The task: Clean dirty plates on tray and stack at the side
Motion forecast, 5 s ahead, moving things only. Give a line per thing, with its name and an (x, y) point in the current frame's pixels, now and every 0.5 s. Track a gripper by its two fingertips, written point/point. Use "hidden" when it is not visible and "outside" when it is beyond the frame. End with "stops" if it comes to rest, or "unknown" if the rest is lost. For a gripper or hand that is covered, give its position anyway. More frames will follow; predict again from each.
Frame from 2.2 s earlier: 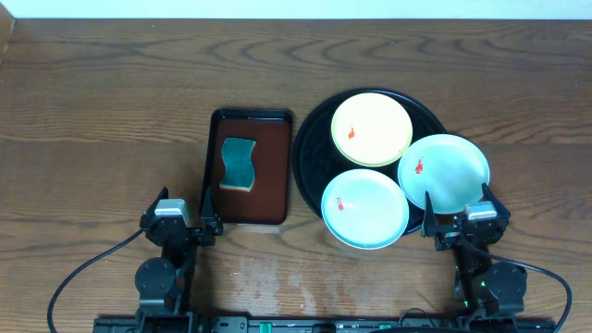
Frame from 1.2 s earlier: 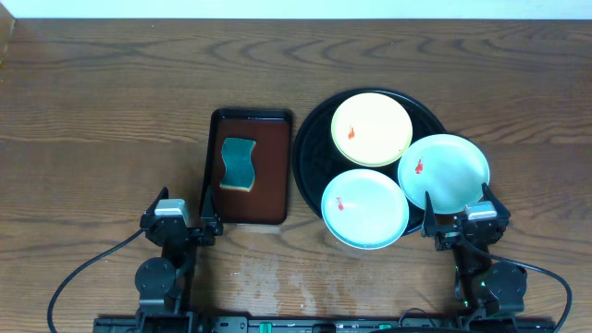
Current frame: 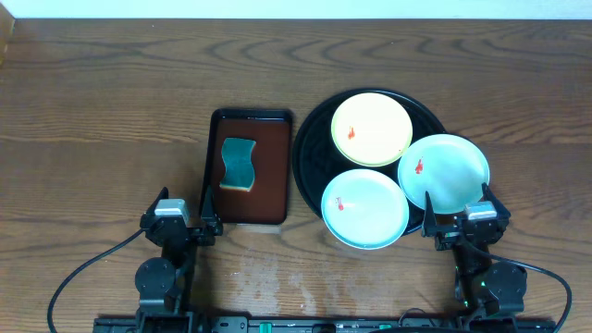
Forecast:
robot's left gripper: (168, 184)/(210, 186) (168, 184)/(210, 186) (168, 184)/(210, 186) (168, 184)/(209, 186) (168, 184)/(210, 187) (156, 155)/(211, 156) (190, 133)/(219, 130) (198, 139)/(225, 135) (199, 137)/(225, 134) stops
robot's right gripper: (428, 192)/(481, 186) (428, 192)/(481, 186) (428, 192)/(481, 186) (428, 191)/(480, 184) (440, 154)/(498, 145) (426, 130)/(466, 124) (412, 115)/(431, 113) (405, 119)/(422, 117) (406, 131)/(412, 131) stops

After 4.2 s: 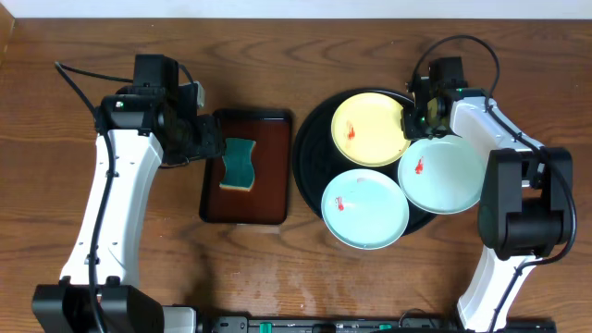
robot's left gripper: (199, 137)/(225, 133) (200, 135)/(224, 131) (200, 134)/(224, 130) (203, 130)/(226, 127) (224, 143)/(245, 141) (221, 149)/(241, 146) (229, 153)/(248, 151) (227, 152)/(247, 149) (233, 154)/(241, 153) (235, 152)/(237, 151) (234, 152)/(236, 151)

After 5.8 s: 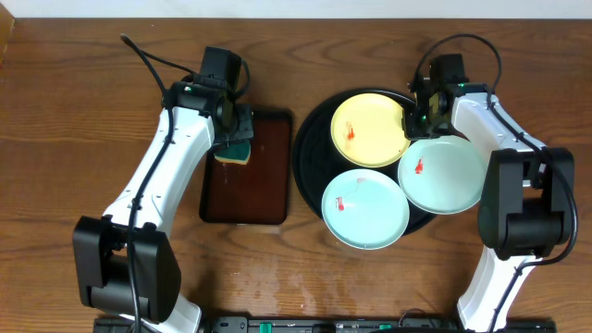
green and yellow sponge: (234, 138) (243, 138) (243, 138) (244, 136) (244, 133) (258, 117) (303, 114) (334, 121) (340, 125) (340, 130) (348, 134)
yellow plate: (371, 130) (371, 130) (371, 130) (370, 130) (369, 130) (363, 136) (358, 140) stops
robot's left gripper: (234, 123)/(236, 123) (243, 122)/(245, 122) (243, 122)/(245, 122) (243, 122)/(245, 122) (245, 118)/(247, 118) (255, 98)/(258, 98) (303, 96)/(305, 96) (330, 112)/(332, 112) (333, 116)/(335, 116) (332, 124)/(334, 124) (343, 132)/(345, 132)
robot's right gripper: (407, 131)/(413, 130) (408, 132)/(413, 132) (406, 132)/(413, 132) (404, 132)/(413, 132) (406, 132)/(408, 132) (405, 134)/(405, 134) (397, 137)/(397, 137) (395, 132)/(395, 132) stops

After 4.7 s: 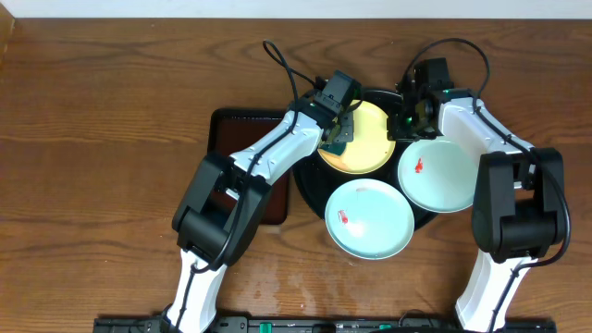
green and yellow sponge: (340, 132) (353, 136) (322, 118) (271, 129) (243, 151) (232, 150) (227, 147) (227, 142) (226, 138) (216, 136) (217, 138)
yellow plate: (356, 137) (355, 137) (355, 137) (354, 137) (354, 137) (356, 133) (367, 126) (371, 122) (366, 119) (328, 118) (285, 116)
robot's left gripper: (334, 125)/(336, 125) (357, 133)/(359, 133) (327, 99)/(328, 98) (257, 125)/(259, 124) (241, 133)/(243, 132) (228, 137)/(230, 137) (224, 134)/(227, 134) (224, 125)/(226, 125) (225, 122)/(227, 121) (219, 120)/(221, 119) (214, 122)/(216, 122)
robot's right gripper: (392, 132)/(392, 132) (393, 132)/(393, 132) (392, 132)/(393, 132) (387, 135)/(392, 135) (390, 134)/(390, 134) (392, 129)/(392, 129) (406, 120)/(406, 120) (423, 112)/(423, 112) (409, 113)/(409, 113) (372, 108)/(372, 108) (324, 103)/(324, 103)

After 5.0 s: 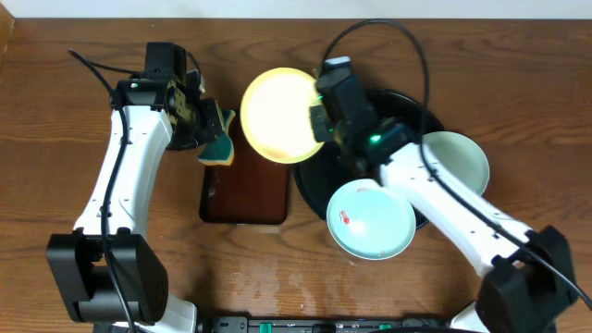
green and yellow sponge: (217, 138) (206, 141) (206, 141) (206, 140) (206, 140) (206, 140) (214, 140) (214, 140) (214, 142) (215, 145) (222, 153)
yellow plate: (285, 116) (262, 109) (261, 110) (275, 107) (346, 88) (451, 91) (519, 132) (516, 140) (514, 144) stops
robot's left gripper: (214, 122)/(216, 122) (201, 125)/(203, 124) (201, 125)/(203, 125) (201, 125)/(203, 125) (201, 125)/(203, 125) (200, 123)/(203, 122) (208, 123)/(211, 123) (209, 123)/(211, 123) (209, 124)/(211, 123) (209, 129)/(212, 129) (209, 129)/(212, 129)
robot's right gripper: (324, 103)/(324, 103) (297, 91)/(297, 91) (279, 88)/(279, 88) (287, 98)/(287, 98) (350, 74)/(350, 74) (515, 98)/(515, 98) (564, 150)/(564, 150) (550, 157)/(563, 167) (509, 125)/(525, 135) (415, 176)/(434, 177) (409, 195)/(419, 195)

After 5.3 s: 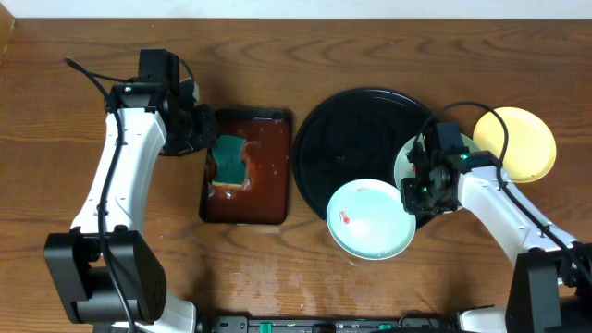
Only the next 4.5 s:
light blue plate: (371, 219) (367, 218) (365, 216) (364, 216) (364, 216) (364, 216) (360, 216) (351, 187) (353, 162) (356, 159)
robot's right gripper: (406, 205)/(414, 206) (404, 204)/(409, 204) (404, 197)/(404, 197) (382, 173)/(404, 170) (373, 181)/(380, 175) (376, 185)/(383, 179) (382, 190)/(385, 187) (379, 163)/(379, 163) (396, 143)/(396, 143) (388, 141)/(407, 138)

